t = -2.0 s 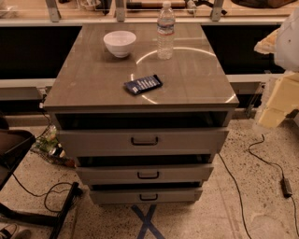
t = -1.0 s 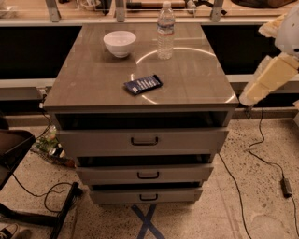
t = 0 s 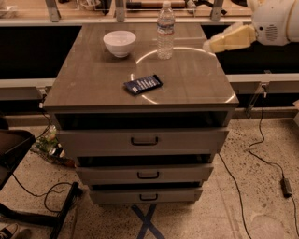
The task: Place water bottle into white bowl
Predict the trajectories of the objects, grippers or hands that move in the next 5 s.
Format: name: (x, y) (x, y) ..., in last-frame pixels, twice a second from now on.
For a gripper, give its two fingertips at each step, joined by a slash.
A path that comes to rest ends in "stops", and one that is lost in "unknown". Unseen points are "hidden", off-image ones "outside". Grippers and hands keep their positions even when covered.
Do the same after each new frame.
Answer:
robot gripper: (206, 47)/(249, 2) (201, 35)/(242, 0) (200, 36)/(248, 0) (192, 31)/(241, 0) (184, 25)/(231, 0) (179, 22)/(220, 0) (173, 18)/(207, 0) (165, 19)/(195, 0) (159, 21)/(186, 0) (153, 26)/(179, 4) (147, 31)/(172, 9)

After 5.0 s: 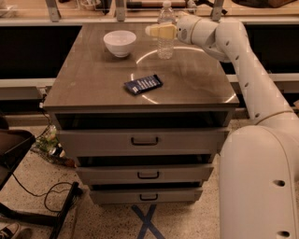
clear plastic water bottle: (166, 32) (165, 31) (164, 31) (162, 28) (160, 19) (155, 10) (146, 1) (134, 1) (122, 5) (121, 6) (123, 7)
robot gripper: (147, 31)/(172, 9) (150, 26)/(163, 15) (152, 24)/(159, 17) (151, 20)/(157, 15) (148, 10)/(154, 6) (142, 2)/(149, 0) (133, 0)/(139, 0) (120, 0)/(127, 0) (110, 0)/(116, 0) stops

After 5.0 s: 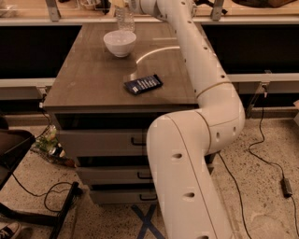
clear plastic water bottle: (123, 7) (124, 8) (123, 2) (121, 1) (120, 0) (118, 2) (115, 10) (114, 11) (115, 11) (117, 10) (117, 13)
robot gripper: (110, 0)/(116, 0) (110, 1)/(116, 0) (110, 0)/(116, 0) (108, 0)/(115, 0) (107, 0)/(114, 0) (103, 0)/(109, 0) (98, 2)/(106, 0) (97, 4)/(105, 0) (99, 4)/(107, 0) (101, 3)/(109, 0) (102, 7)/(109, 0)

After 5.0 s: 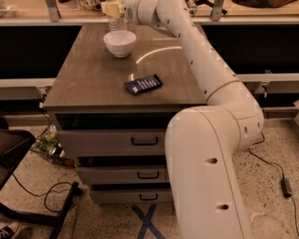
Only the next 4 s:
clear plastic water bottle: (117, 13) (116, 16) (114, 18) (119, 21) (120, 23) stops
robot gripper: (102, 7)/(109, 0) (102, 10)/(109, 4) (100, 13)/(107, 7) (106, 15)/(112, 9) (107, 18)/(114, 12) (107, 19)/(114, 13) (107, 19)/(113, 13) (106, 20)/(114, 12) (105, 21)/(115, 12)

